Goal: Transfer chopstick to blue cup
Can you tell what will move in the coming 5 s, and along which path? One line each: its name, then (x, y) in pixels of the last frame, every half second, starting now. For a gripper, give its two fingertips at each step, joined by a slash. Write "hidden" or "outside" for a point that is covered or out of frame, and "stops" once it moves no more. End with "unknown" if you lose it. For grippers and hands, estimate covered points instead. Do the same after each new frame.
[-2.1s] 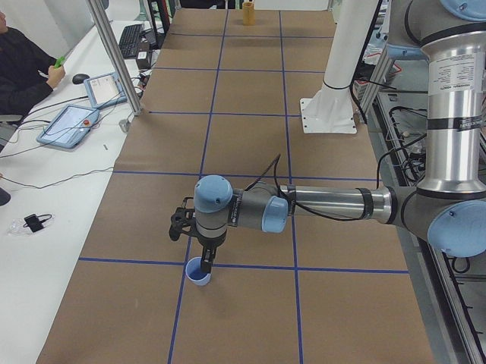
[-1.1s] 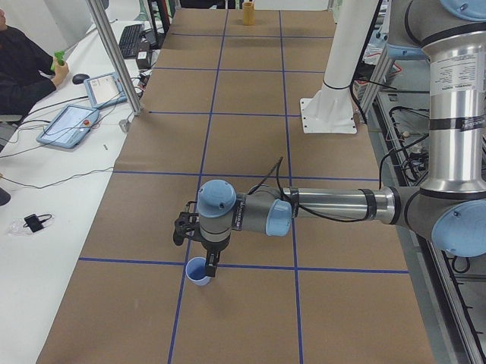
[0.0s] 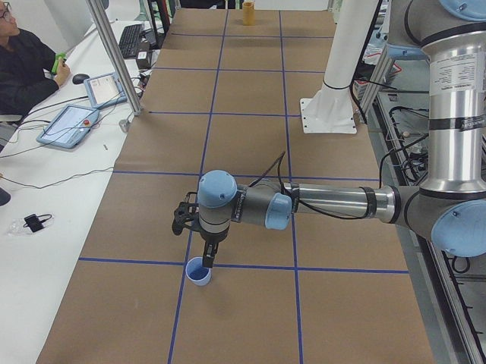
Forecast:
blue cup: (198, 271) (198, 271) (198, 271) (198, 271) (198, 271) (198, 271) (198, 271) (198, 271) (198, 268) (195, 225) (192, 164)
robot's left gripper: (208, 260)/(215, 233) (204, 252)/(212, 226) (205, 258)/(213, 232) (218, 264)/(224, 237) (203, 278)/(209, 250) (187, 290)/(193, 263) (191, 295)/(196, 268) (197, 294)/(202, 269) (200, 282)/(201, 278) (181, 244)/(182, 243) (181, 169)/(181, 168)

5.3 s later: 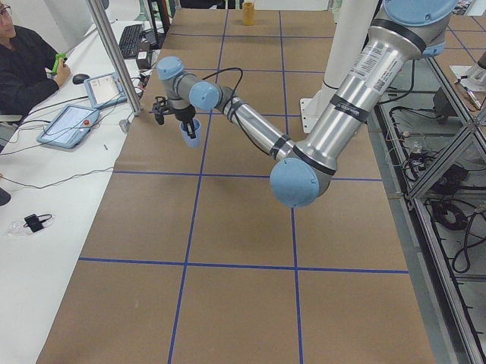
blue cup: (191, 133) (219, 112) (224, 108) (225, 105) stops
robot's left gripper: (195, 136)/(195, 135) (223, 114)/(223, 114) (228, 104)/(228, 104) (228, 107)/(228, 106) (228, 107)/(225, 98) (221, 106)/(217, 93) stops

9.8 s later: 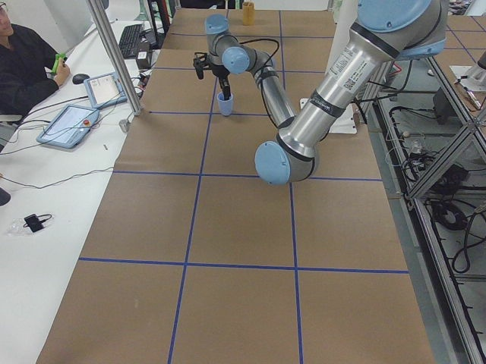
pink chopstick: hidden hidden hidden hidden (197, 5) (201, 21) (205, 36) (209, 52) (217, 64) (225, 76) (233, 87)
robot's left gripper: (226, 100)/(222, 85) (227, 102)/(222, 87) (227, 102)/(222, 87) (223, 103)/(219, 87) (217, 104)/(212, 89) (202, 122)/(200, 105) (192, 150)/(194, 131) (190, 164)/(193, 144) (190, 170)/(193, 150) stops
robot's right gripper: outside outside outside outside outside (206, 15)/(206, 15) (212, 32)/(213, 31) (230, 53)/(231, 52) (242, 68)/(242, 68) (241, 75)/(242, 74) (240, 80)/(241, 79)

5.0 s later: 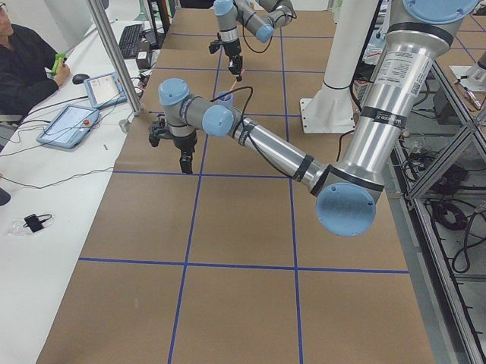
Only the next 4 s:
robot's left gripper: (190, 173)/(192, 153) (190, 174)/(192, 154) (190, 173)/(192, 153) (188, 170)/(192, 150) (191, 169)/(195, 149) (194, 197)/(200, 175) (200, 232)/(204, 207) (202, 253)/(205, 226) (205, 260)/(207, 232)
robot's right gripper: (240, 80)/(241, 79) (239, 82)/(240, 80) (234, 81)/(240, 73) (221, 56)/(226, 50) (217, 20)/(218, 13) outside outside stops

